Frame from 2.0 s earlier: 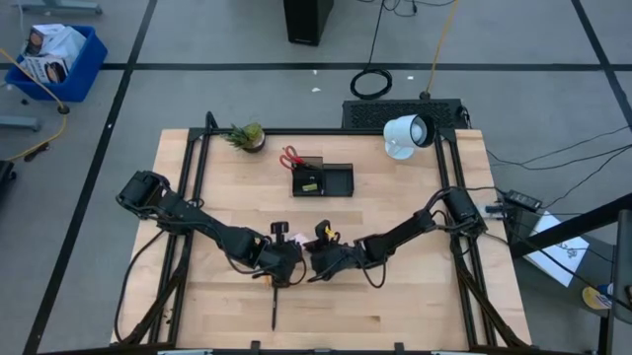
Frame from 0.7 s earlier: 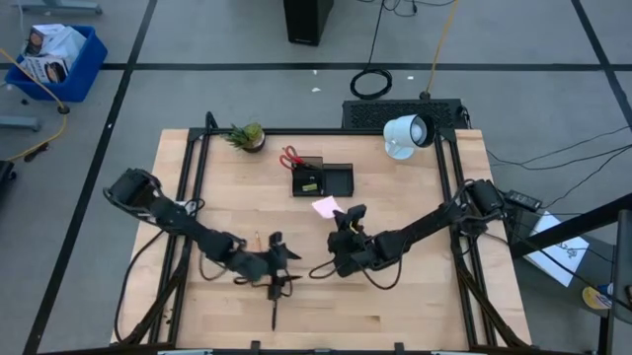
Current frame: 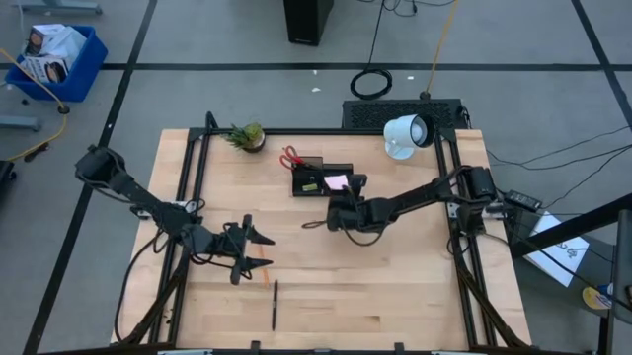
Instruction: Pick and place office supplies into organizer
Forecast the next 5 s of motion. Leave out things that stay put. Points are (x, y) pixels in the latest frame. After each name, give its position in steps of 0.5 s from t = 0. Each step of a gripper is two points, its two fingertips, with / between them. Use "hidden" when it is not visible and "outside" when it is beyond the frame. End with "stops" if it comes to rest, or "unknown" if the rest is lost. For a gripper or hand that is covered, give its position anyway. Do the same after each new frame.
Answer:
robot's left gripper: (276, 245)/(273, 263) (275, 246)/(273, 264) (275, 245)/(273, 262) (275, 245)/(273, 262) (273, 245)/(272, 262) (273, 242)/(273, 260) (273, 243)/(273, 260) (273, 242)/(273, 260) (273, 243)/(272, 260) (269, 267)/(259, 282) (271, 265)/(262, 281)
robot's right gripper: (342, 186)/(342, 186) (341, 177)/(341, 177) (341, 178)/(341, 174) (332, 190)/(333, 180) (319, 218)/(322, 206) (316, 256)/(314, 241) (367, 251)/(363, 237) (399, 235)/(394, 222) (415, 212)/(412, 198) (406, 218)/(404, 204) (397, 228)/(395, 215)

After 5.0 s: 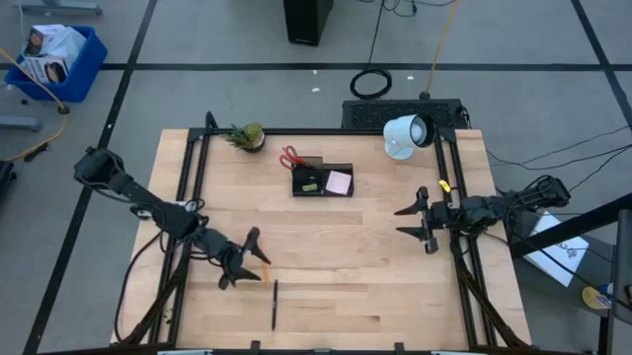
robot's left gripper: (271, 265)/(262, 281) (272, 274)/(261, 290) (285, 287)/(271, 299) (286, 288)/(271, 300) (277, 290)/(261, 298) (284, 292)/(267, 296) (289, 290)/(273, 292) (286, 288)/(269, 290) (285, 287)/(268, 290) (281, 290)/(270, 292) (280, 295)/(278, 295)

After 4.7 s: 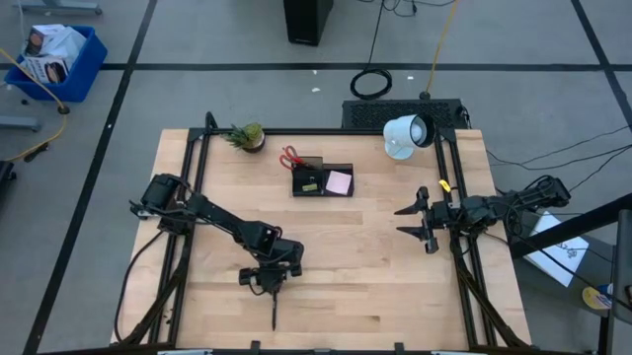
black pen: (275, 305) (284, 305) (292, 305) (302, 301) (302, 282) (291, 251) (278, 218) (303, 184) (313, 169) stops
robot's left gripper: (278, 293)/(272, 294) (284, 293)/(281, 293) (291, 293)/(289, 294) (297, 293)/(294, 295) (296, 277)/(295, 279) (288, 249)/(288, 251) (266, 214)/(265, 216) (281, 179)/(281, 180) (283, 157)/(283, 158) (286, 156)/(286, 158) (287, 162)/(287, 164)

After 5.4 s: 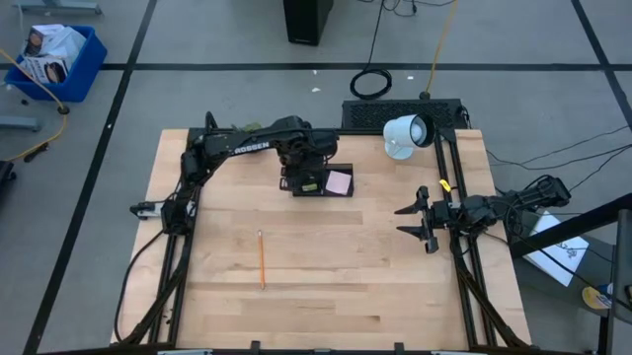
robot's left gripper: (289, 164)/(288, 172) (294, 176)/(291, 192) (292, 199)/(299, 214) (265, 209)/(272, 224) (273, 216)/(289, 216) (279, 197)/(295, 197) (263, 222)/(279, 218) (260, 240)/(275, 233) (252, 236)/(267, 230) (254, 233)/(269, 228) (256, 233)/(271, 228)

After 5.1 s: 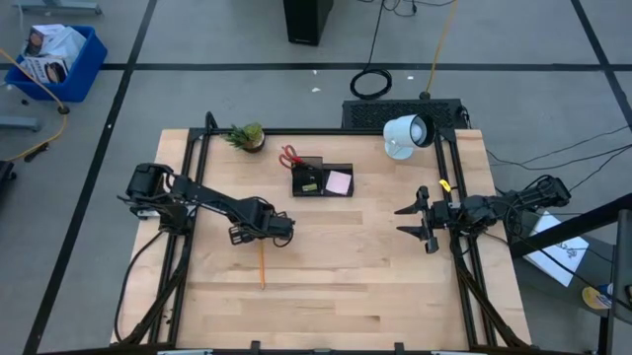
orange pencil: (262, 259) (262, 259) (265, 259) (272, 257) (278, 255) (286, 247) (286, 228) (296, 204) (302, 172) (305, 155) (308, 151)
robot's left gripper: (256, 233)/(271, 228) (256, 233)/(271, 229) (261, 233)/(266, 231) (264, 232)/(265, 232) (274, 223)/(275, 223) (284, 213)/(285, 213) (287, 197)/(288, 197) (289, 169)/(290, 169) (292, 136)/(293, 137) (289, 116)/(291, 116) (297, 118)/(299, 118)

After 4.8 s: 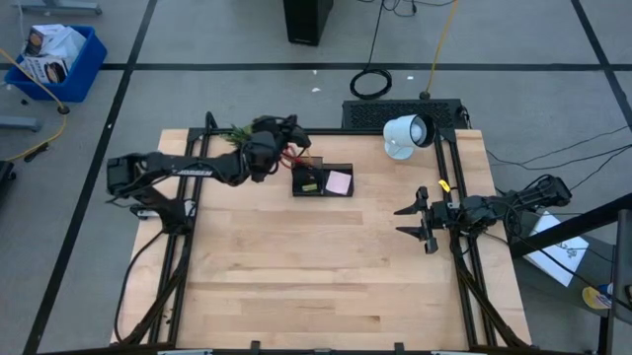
robot's left gripper: (293, 115)/(295, 115) (299, 123)/(300, 123) (295, 131)/(300, 130) (280, 142)/(303, 138) (305, 167)/(312, 170) (333, 224)/(333, 224) (308, 246)/(308, 246) (272, 233)/(272, 233) (250, 222)/(249, 223) (240, 216)/(240, 217) (236, 218)/(235, 220)

